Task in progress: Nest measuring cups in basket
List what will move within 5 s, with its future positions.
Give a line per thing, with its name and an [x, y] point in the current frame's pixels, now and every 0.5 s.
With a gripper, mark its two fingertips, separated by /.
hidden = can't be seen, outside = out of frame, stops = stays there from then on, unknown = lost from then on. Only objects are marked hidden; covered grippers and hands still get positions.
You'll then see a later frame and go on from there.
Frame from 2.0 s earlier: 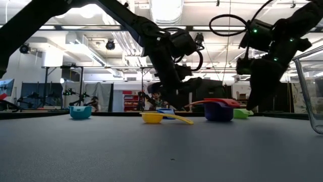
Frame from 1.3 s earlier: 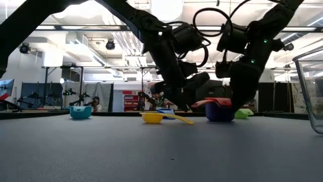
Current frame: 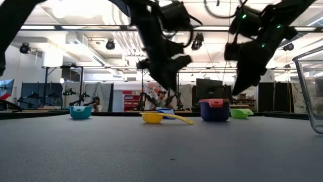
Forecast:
teal measuring cup: [80, 112] [80, 112] [80, 112] [80, 112] [80, 112] [80, 112] [80, 112] [82, 112] [94, 106] [127, 90] [174, 74]
robot's left gripper: [169, 90]/[174, 91] [123, 89]/[129, 89] [90, 93]/[96, 94] [77, 102]/[84, 103] [75, 104]/[88, 105] [73, 109]/[92, 109] [69, 112]/[86, 112] [75, 111]/[84, 112] [79, 108]/[88, 108] [116, 81]/[123, 79] [164, 74]/[171, 71]
robot's right gripper: [235, 95]/[235, 95] [233, 70]/[233, 70] [231, 69]/[231, 69] [234, 73]/[234, 73] [232, 71]/[232, 71] [232, 71]/[232, 71] [231, 70]/[231, 70] [231, 70]/[231, 70] [231, 70]/[231, 70] [230, 70]/[230, 70] [229, 73]/[229, 73]

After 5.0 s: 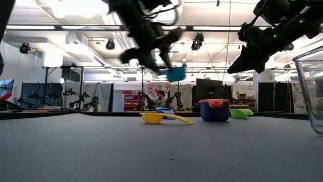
teal measuring cup: [174, 74] [214, 82] [212, 93] [209, 104] stops
robot's left gripper: [164, 74]/[171, 71] [203, 81]/[212, 78] [200, 91]/[209, 89] [194, 92]/[209, 89] [173, 82]/[187, 84] [165, 77]/[178, 77] [154, 58]/[163, 50] [146, 51]/[152, 42] [144, 50]/[151, 43] [153, 40]/[161, 31] [155, 49]/[163, 40]
robot's right gripper: [229, 73]/[229, 73] [234, 70]/[234, 70] [238, 65]/[238, 65] [238, 65]/[238, 65] [239, 66]/[240, 66] [240, 67]/[240, 67] [241, 68]/[241, 68] [245, 86]/[245, 86] [240, 96]/[241, 96] [241, 102]/[248, 103] [239, 105]/[250, 105]

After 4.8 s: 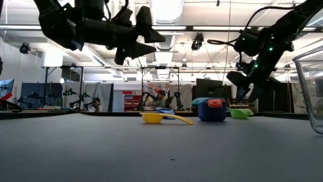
green measuring cup: [241, 113] [241, 113] [239, 112] [233, 108] [240, 109] [253, 110] [241, 111] [245, 113] [245, 113] [242, 112] [227, 91]
robot's right gripper: [239, 102]/[249, 102] [240, 112]/[252, 112] [240, 115]/[248, 115] [234, 106]/[240, 108] [227, 90]/[229, 91] [233, 94]/[234, 94] [246, 81]/[247, 81] [251, 99]/[253, 97] [244, 109]/[247, 107] [244, 109]/[244, 109] [236, 82]/[236, 82]

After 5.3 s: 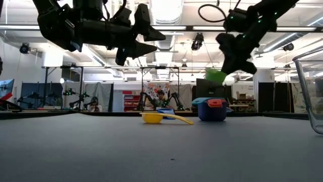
green measuring cup: [216, 76] [211, 90] [211, 101] stops
blue measuring cup: [166, 114] [166, 114] [166, 114] [166, 114] [166, 114] [166, 114] [166, 114] [166, 114] [167, 114] [173, 107] [191, 92]
robot's left gripper: [157, 48]/[164, 38] [157, 48]/[164, 38] [157, 48]/[164, 39] [155, 53]/[163, 45] [132, 52]/[138, 42] [132, 54]/[138, 45] [132, 55]/[138, 46] [134, 54]/[141, 45] stops
robot's right gripper: [222, 77]/[222, 77] [218, 90]/[218, 90] [209, 81]/[212, 84] [182, 80]/[186, 84] [170, 100]/[175, 102] [168, 113]/[173, 114] [177, 103]/[177, 103] [173, 102]/[173, 102] [170, 109]/[173, 109] [175, 109]/[175, 109] [193, 83]/[193, 83]

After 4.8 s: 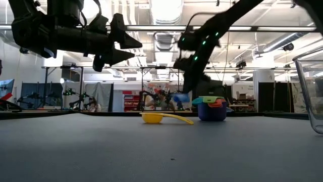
blue measuring cup: [181, 98] [205, 83] [212, 89] [212, 97] [211, 100] stops
yellow measuring cup: [160, 118] [160, 118] [160, 118] [160, 118] [160, 118] [160, 118] [163, 115] [173, 101] [183, 86] [193, 81] [202, 89]
robot's left gripper: [135, 55]/[141, 46] [135, 55]/[141, 45] [142, 53]/[149, 43] [142, 57]/[149, 49] [140, 59]/[148, 51] [132, 57]/[138, 48] [132, 57]/[138, 48] [131, 58]/[138, 49] [131, 58]/[138, 49] [131, 56]/[138, 47] [134, 54]/[139, 43]
robot's right gripper: [185, 95]/[185, 95] [211, 82]/[211, 82] [218, 87]/[218, 87] [208, 73]/[210, 75] [179, 62]/[180, 65] [165, 90]/[168, 92] [155, 114]/[160, 113] [154, 119]/[156, 119] [164, 93]/[164, 93] [203, 77]/[204, 77] [218, 88]/[218, 88]

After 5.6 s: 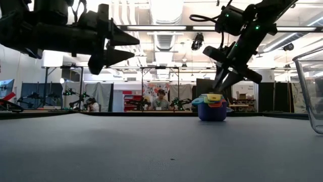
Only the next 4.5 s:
coral orange measuring cup: [213, 105] [213, 105] [213, 105] [213, 105] [213, 105] [211, 108] [206, 107] stops
teal measuring cup: [209, 104] [209, 104] [209, 104] [209, 104] [209, 104] [205, 106] [201, 106] stops
green measuring cup: [211, 101] [211, 101] [211, 101] [211, 101] [211, 101] [209, 105] [205, 104] stops
blue measuring cup: [211, 100] [211, 100] [211, 100] [211, 100] [211, 100] [210, 103] [205, 103] stops
yellow measuring cup: [212, 98] [212, 98] [212, 98] [212, 98] [212, 98] [210, 102] [203, 102] stops
robot's left gripper: [134, 54]/[138, 43] [134, 54]/[137, 41] [134, 54]/[137, 41] [134, 54]/[138, 41] [134, 53]/[138, 41] [135, 54]/[138, 41] [135, 53]/[138, 40] [146, 70]/[152, 60] [184, 84]/[199, 78] [194, 99]/[218, 99]
robot's right gripper: [216, 89]/[220, 91] [205, 80]/[216, 87] [202, 76]/[219, 88] [194, 66]/[210, 82] [204, 73]/[226, 81] [193, 96]/[216, 97] [198, 88]/[221, 88] [200, 48]/[220, 52] [229, 22]/[244, 32] [240, 12]/[250, 24]

